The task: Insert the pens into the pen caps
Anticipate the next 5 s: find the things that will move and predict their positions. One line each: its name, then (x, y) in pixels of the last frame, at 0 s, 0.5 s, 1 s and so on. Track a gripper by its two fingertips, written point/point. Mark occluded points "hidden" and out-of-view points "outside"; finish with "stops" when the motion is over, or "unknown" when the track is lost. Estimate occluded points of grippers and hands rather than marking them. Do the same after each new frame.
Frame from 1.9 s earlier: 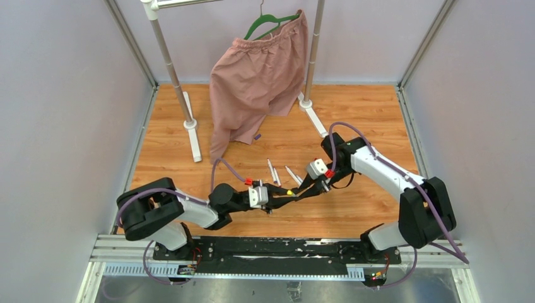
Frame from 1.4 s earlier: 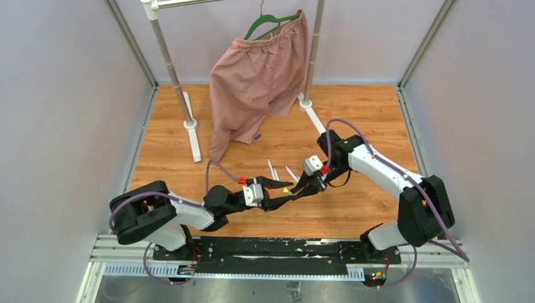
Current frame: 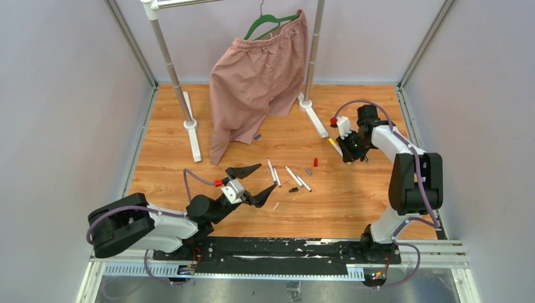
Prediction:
white pen with yellow cap: (339, 150) (348, 151) (354, 153) (353, 153) hidden hidden hidden (353, 153) (353, 153) hidden hidden
white pen with dark tip: (303, 182) (303, 182) (303, 182) (303, 182) (303, 182) (303, 182) (305, 181) (308, 178) (312, 174) stops
robot's left gripper: (261, 164)/(276, 183) (261, 165)/(276, 184) (259, 164)/(275, 183) (255, 162)/(274, 181) (255, 161)/(275, 181) (256, 162)/(275, 181) (256, 162)/(275, 181) (256, 162)/(275, 181) (256, 162)/(275, 181) (259, 163)/(277, 183) (273, 162)/(289, 178)
robot's right gripper: (345, 160)/(346, 159) (356, 162)/(360, 160) (353, 147)/(360, 143) (320, 160)/(325, 149) (300, 178)/(304, 168) (290, 178)/(294, 172) (289, 177)/(293, 172) (287, 173)/(290, 169) (287, 171)/(289, 169) (287, 169)/(288, 167) (292, 156)/(293, 155)

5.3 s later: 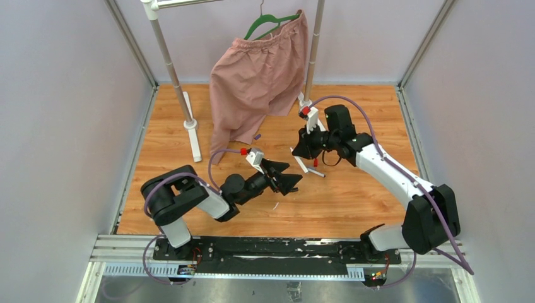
white pen with grey tip: (298, 160) (295, 160) (291, 160) (293, 165) (296, 171) stops
robot's left gripper: (289, 164)/(302, 174) (299, 164)/(305, 167) (301, 165)/(302, 165) (301, 174)/(302, 176) (303, 180)/(303, 183) stops
robot's right gripper: (293, 152)/(294, 151) (290, 153)/(291, 152) (291, 154)/(293, 151) (299, 168)/(298, 152) (292, 176)/(290, 167) (290, 174)/(290, 172) stops

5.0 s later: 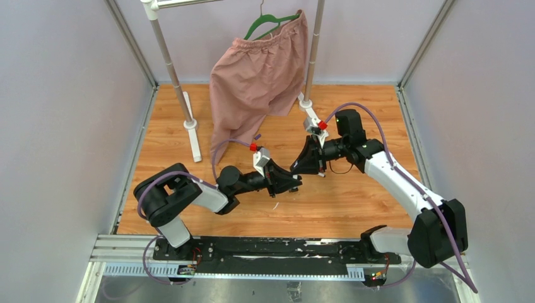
white pen with grey tip: (295, 175) (290, 173) (283, 171) stops
white pen with dark tip: (315, 172) hidden (315, 172) (315, 172) (315, 172) (315, 172) (311, 179) (298, 196) stops
robot's left gripper: (302, 180)/(302, 181) (298, 180)/(299, 182) (284, 173)/(285, 175) stops
robot's right gripper: (290, 171)/(290, 169) (308, 165)/(309, 148) (312, 158)/(314, 149) (310, 165)/(313, 159) (311, 171)/(314, 165) (310, 168)/(312, 164) (310, 168)/(311, 166) (309, 169)/(310, 166) (309, 171)/(310, 167) stops

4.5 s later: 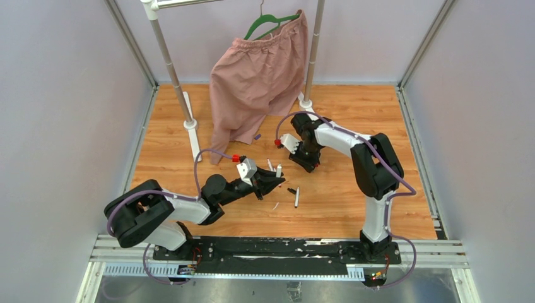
white pen with grey tip: (278, 172) (279, 172) (286, 169) (301, 159) (304, 151) (305, 148) (305, 147) (304, 146) (303, 145) (300, 144) (298, 145)
grey pen cap: hidden hidden hidden (312, 114) (311, 119) (309, 124) (304, 130) (302, 132) (301, 134) (299, 135) (297, 137)
robot's left gripper: (284, 175)/(285, 177) (284, 175)/(285, 178) (292, 173)/(293, 176) (312, 162)/(313, 165) (312, 158)/(313, 160) (313, 156)/(314, 158) (313, 155)/(314, 157) (313, 154)/(313, 156) (311, 152)/(312, 154) (304, 149)/(306, 150) (302, 151)/(303, 152)
robot's right gripper: (308, 172)/(310, 168) (308, 172)/(309, 172) (308, 150)/(309, 150) (308, 114)/(309, 114) (311, 112)/(311, 111) (308, 118)/(308, 118) (303, 124)/(303, 123) (302, 126)/(302, 126) (300, 130)/(300, 130) (297, 131)/(297, 130) (294, 134)/(295, 132)

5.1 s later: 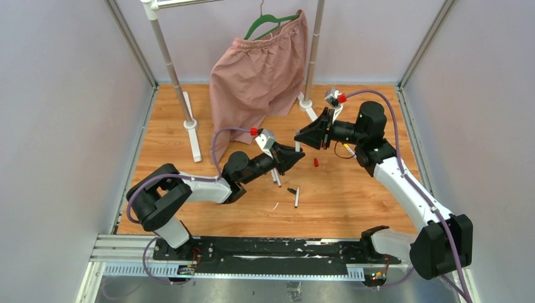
white pen with grey tip: (297, 145) (299, 148) (300, 153) (298, 152) (293, 149) (286, 146) (279, 145) (276, 142) (273, 139) (271, 139) (268, 140)
grey pen cap: (297, 137) (299, 139) (300, 144) (299, 144) (294, 140) (286, 138) (279, 136) (276, 134) (273, 131) stops
robot's left gripper: (303, 150)/(304, 152) (303, 154)/(304, 156) (306, 160)/(307, 162) (306, 160)/(307, 162) (305, 157)/(306, 159) (291, 154)/(292, 156) (279, 150)/(280, 152) (277, 148)/(279, 150) (273, 145)/(275, 147) (277, 146)/(277, 147) (272, 146)/(273, 148)
robot's right gripper: (295, 137)/(296, 133) (299, 141)/(302, 129) (299, 143)/(302, 131) (298, 141)/(299, 138) (296, 139)/(297, 137) (284, 137)/(284, 135) (277, 137)/(277, 135) (274, 135)/(274, 133) (269, 135)/(269, 133) (268, 130)/(268, 128) (269, 137)/(269, 135)

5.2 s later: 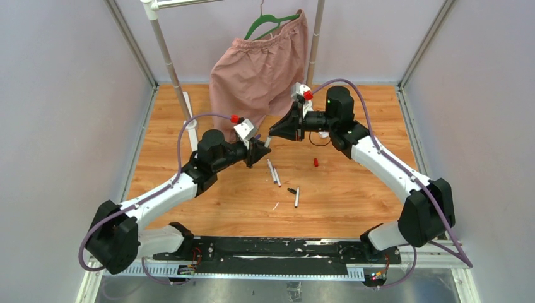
white pen with grey tip: (267, 141) (267, 137) (269, 143) (270, 145) (277, 150) (280, 150) (281, 154) (286, 160) (290, 166) (293, 170) (295, 172)
grey pen cap: (270, 135) (269, 130) (268, 137) (271, 138) (276, 142) (277, 142) (277, 146) (282, 152) (286, 157) (289, 160) (292, 162)
robot's left gripper: (268, 144)/(270, 146) (271, 142)/(272, 144) (271, 144)/(272, 146) (271, 145)/(273, 148) (286, 158)/(286, 161) (290, 153)/(291, 157) (291, 159)/(291, 162) (296, 171)/(296, 174) (300, 172)/(300, 174) (302, 175)/(303, 177) (303, 176)/(304, 179)
robot's right gripper: (269, 136)/(269, 134) (268, 131)/(268, 129) (266, 138)/(266, 136) (267, 140)/(267, 138) (278, 150)/(277, 147) (285, 163)/(284, 155) (300, 167)/(298, 153) (298, 172)/(296, 159) (291, 173)/(289, 162) (290, 171)/(288, 159) (289, 163)/(289, 162)

